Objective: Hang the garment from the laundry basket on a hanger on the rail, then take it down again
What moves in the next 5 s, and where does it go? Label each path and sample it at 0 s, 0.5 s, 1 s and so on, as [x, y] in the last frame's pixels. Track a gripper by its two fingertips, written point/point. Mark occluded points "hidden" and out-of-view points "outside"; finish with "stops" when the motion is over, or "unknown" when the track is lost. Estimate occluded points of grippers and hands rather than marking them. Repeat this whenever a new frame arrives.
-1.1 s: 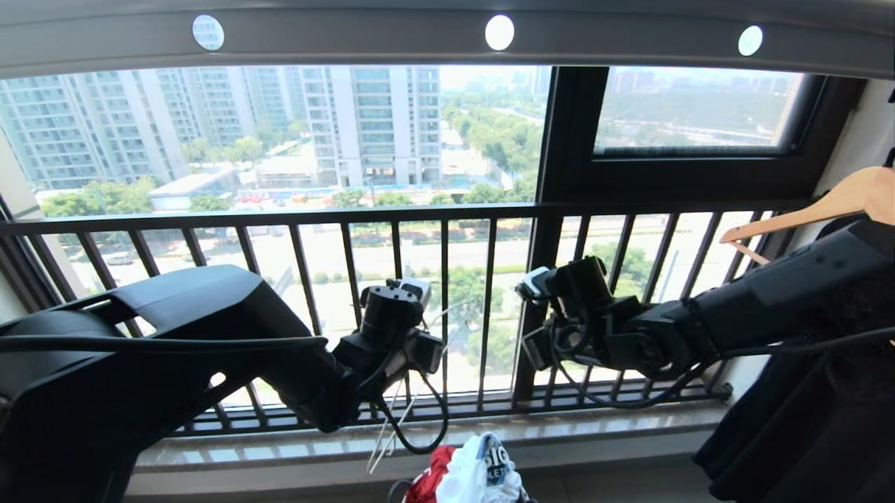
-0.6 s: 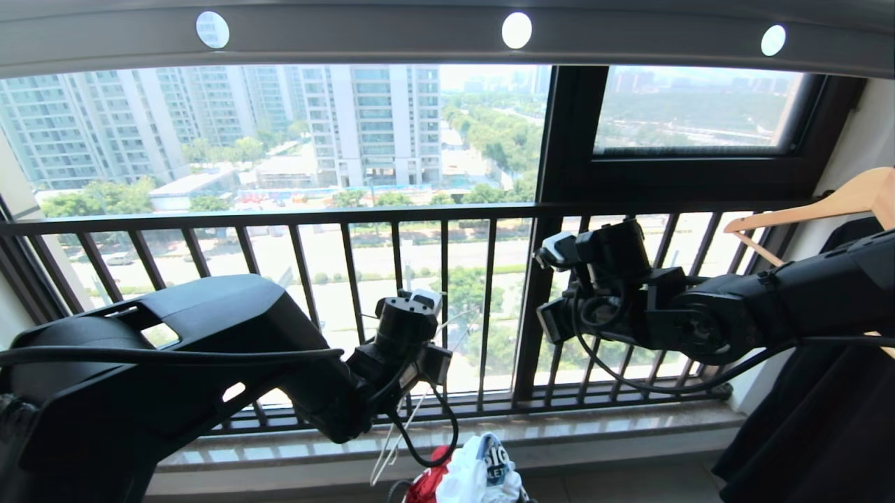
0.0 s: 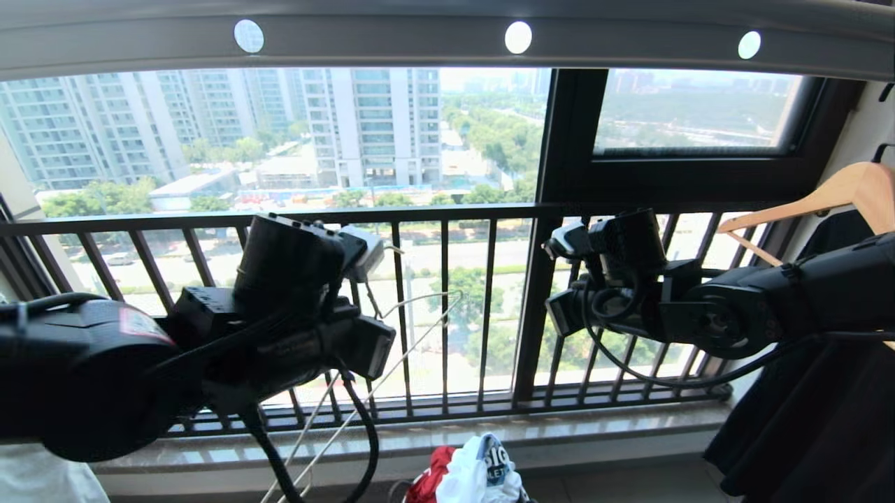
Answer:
beige wire hanger: [364, 367] [262, 303] [249, 242] [254, 222] [271, 222] [275, 226] [270, 218] [254, 244] [208, 275] [233, 269] [242, 253]
robot's left gripper: [375, 318]/[378, 319] [260, 241]/[264, 242] [235, 178]/[239, 179] [243, 152]/[246, 153] [271, 162]/[274, 162] [276, 166]/[279, 166] [265, 157]/[269, 158] [254, 162]/[287, 168] [202, 145]/[281, 158] [111, 132]/[182, 139] outside
robot's right gripper: [554, 298]/[555, 298] [548, 314]/[549, 313] [547, 317]/[548, 317] [547, 319]/[548, 318] [548, 318]/[549, 317] [548, 318]/[549, 317] [548, 319]/[549, 318] [548, 318]/[549, 318] [548, 318]/[549, 318] [556, 319]/[556, 318] [605, 337]/[607, 336]

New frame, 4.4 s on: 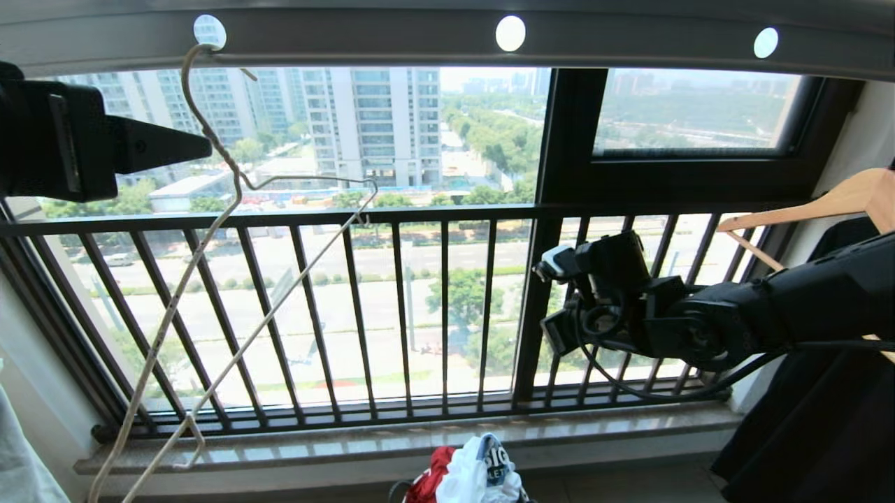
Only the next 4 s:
beige wire hanger: [231, 272] [240, 256] [249, 240] [258, 223] [243, 243] [238, 244] [228, 245] [244, 243] [259, 240]
robot's left gripper: [120, 127]/[205, 136] [10, 152]/[14, 152] outside outside outside outside outside stops
robot's right gripper: [550, 318]/[551, 317] [593, 334]/[594, 333] [709, 340]/[710, 339] [621, 194]/[622, 193] outside outside outside stops

